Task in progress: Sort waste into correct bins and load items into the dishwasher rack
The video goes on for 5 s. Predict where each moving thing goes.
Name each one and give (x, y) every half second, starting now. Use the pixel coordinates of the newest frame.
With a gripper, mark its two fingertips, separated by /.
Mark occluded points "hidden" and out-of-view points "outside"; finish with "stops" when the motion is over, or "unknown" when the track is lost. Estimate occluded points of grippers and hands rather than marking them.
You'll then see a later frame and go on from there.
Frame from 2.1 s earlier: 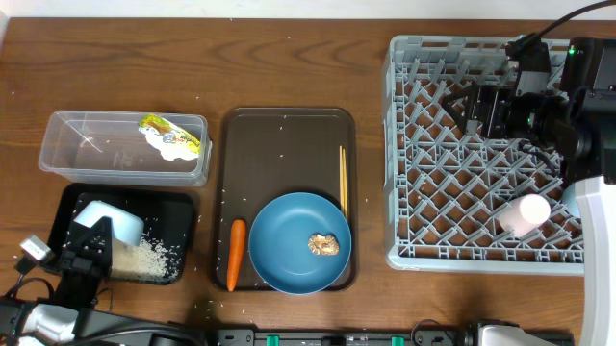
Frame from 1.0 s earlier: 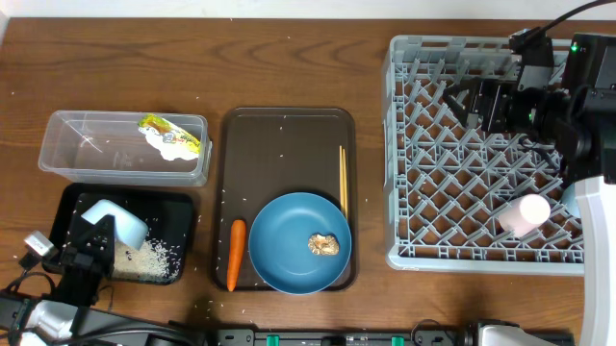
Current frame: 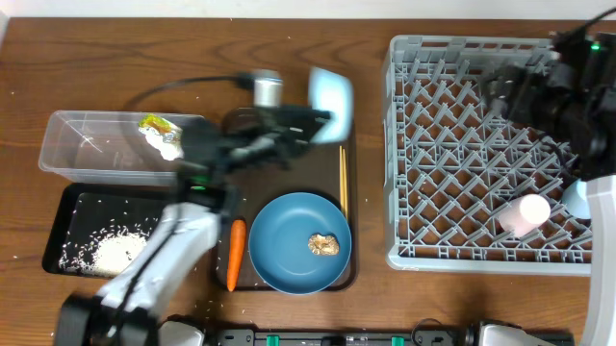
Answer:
small light blue bowl: (330, 106) (416, 142) (431, 161) (436, 171) (436, 176) (435, 182) (426, 180) (421, 182) stops
robot's left gripper: (341, 116)/(342, 116) (424, 151)/(424, 151) (444, 166)/(444, 166) (455, 175)/(455, 175) (455, 177)/(456, 177) (448, 174)/(452, 175) (423, 166)/(432, 165) (378, 172)/(395, 171) (299, 193)/(327, 194) (300, 267)/(322, 280) (313, 286)/(329, 305)
robot's right gripper: (490, 82)/(534, 99) (521, 95)/(563, 121) (523, 98)/(566, 125) (526, 99)/(572, 126) (527, 99)/(572, 127) (525, 102)/(572, 130) (525, 103)/(571, 131) (524, 103)/(571, 132) (519, 115)/(566, 142) (501, 124)/(549, 146) (499, 126)/(546, 148)

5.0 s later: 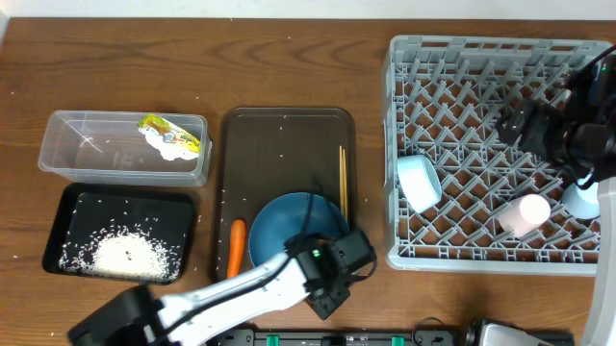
dark blue plate: (299, 243) (295, 235) (290, 215) (286, 194) (225, 183) (140, 202) (111, 199) (103, 189) (213, 90) (324, 53) (401, 72)
brown food scrap: hidden hidden hidden (303, 185) (238, 188) (137, 229) (116, 228) (110, 244) hidden (110, 244) (110, 244)
robot's left gripper: (313, 286)/(330, 306) (313, 274)/(320, 281) (308, 253)/(315, 260) (315, 247)/(316, 248) (265, 187)/(266, 187) (160, 171)/(161, 170) (110, 186)/(110, 186) (113, 183)/(113, 182) (224, 118)/(225, 119) (333, 44)/(333, 44) (422, 66)/(422, 66)
robot's right gripper: (499, 125)/(546, 147) (496, 132)/(542, 153) (496, 132)/(542, 154) (495, 132)/(542, 154) (495, 132)/(542, 154) (494, 134)/(541, 156) (494, 137)/(541, 159) (494, 136)/(541, 158) (495, 131)/(542, 154) (510, 125)/(553, 156) (519, 125)/(561, 159)

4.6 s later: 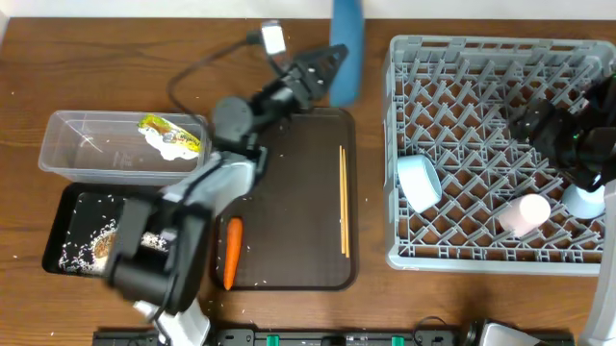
dark blue plate: (346, 46) (415, 78) (434, 88) (436, 92) (436, 96) (422, 99) (408, 102) (402, 103) stops
robot's left gripper: (350, 49)/(350, 49) (426, 71)/(427, 71) (437, 76)/(437, 76) (439, 71)/(440, 70) (435, 76)/(441, 71) (397, 76)/(411, 69) (370, 95)/(397, 86) (315, 90)/(351, 84) (226, 199)/(272, 196) (220, 249)/(254, 246) (232, 252)/(242, 251)
robot's right gripper: (514, 125)/(556, 157) (519, 126)/(561, 160) (518, 129)/(560, 163) (518, 131)/(560, 165) (519, 131)/(561, 166) (519, 132)/(562, 166) (519, 132)/(562, 166) (519, 131)/(563, 166) (515, 137)/(559, 169) stops

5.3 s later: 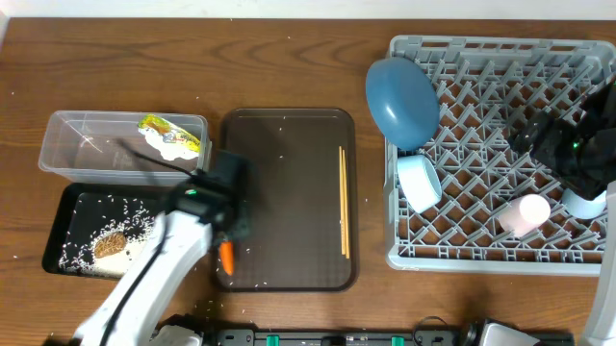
orange carrot: (224, 238) (143, 245) (140, 242) (155, 230) (152, 234) stops
wooden chopstick: (342, 200) (342, 200) (342, 200) (342, 200) (342, 200) (342, 200) (343, 200) (345, 200) (346, 200) (346, 200) (326, 203)
robot's left gripper: (218, 230)/(228, 228) (130, 241)/(136, 232) (122, 250)/(133, 223) (177, 181)/(203, 168) (187, 192)/(223, 187) (179, 193)/(226, 186) stops
robot's right gripper: (513, 139)/(559, 170) (513, 140)/(558, 171) (513, 140)/(558, 171) (448, 135)/(482, 144) (332, 180)/(368, 174) (314, 201)/(340, 201) (309, 205)/(333, 205) (316, 201)/(341, 200) (313, 197)/(340, 195) (319, 194)/(349, 192) (320, 202)/(347, 201)

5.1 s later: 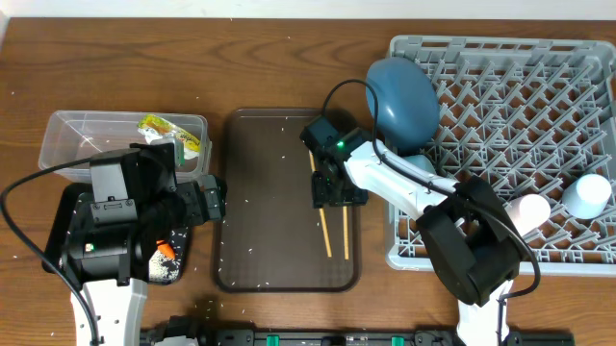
wooden chopstick: (321, 204) (322, 203) (323, 203) (348, 188) (449, 129) (500, 136) (497, 150) (484, 161) stops
wooden chopstick: (345, 205) (344, 205) (344, 205) (344, 205) (344, 205) (344, 205) (344, 205) (344, 205) (340, 205) (343, 185) (423, 143)
robot's right gripper: (321, 202)/(345, 201) (318, 199)/(343, 197) (315, 206)/(331, 205) (322, 201)/(322, 201) (444, 124)/(444, 124) (512, 137)/(512, 137) (452, 136)/(472, 134) (324, 169)/(347, 162) (326, 194)/(344, 192) (332, 195)/(332, 195) (444, 105)/(444, 105)

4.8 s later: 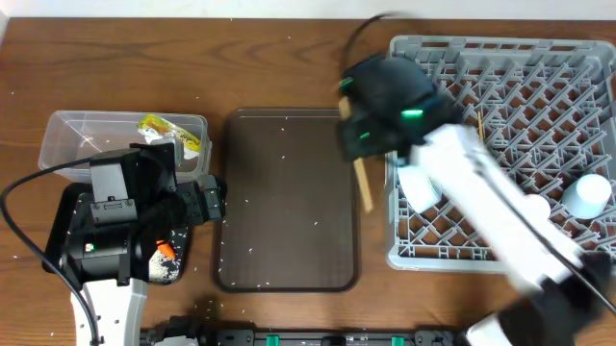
wooden chopstick: (356, 154) (523, 128) (497, 133) (481, 136) stops
robot's left gripper: (179, 193)/(226, 186) (179, 193)/(226, 186) (179, 193)/(226, 186) (179, 193)/(226, 186) (179, 193)/(226, 186) (179, 192)/(226, 185) (179, 192)/(225, 185) (179, 192)/(225, 185) (179, 192)/(225, 185) (159, 194)/(210, 185) (134, 183)/(193, 178)
robot's right gripper: (359, 134)/(359, 134) (525, 112)/(525, 112) (486, 121)/(503, 122) (426, 122)/(478, 114) (457, 179)/(523, 161) (470, 189)/(537, 181) (446, 205)/(502, 200) (441, 201)/(494, 197) stops

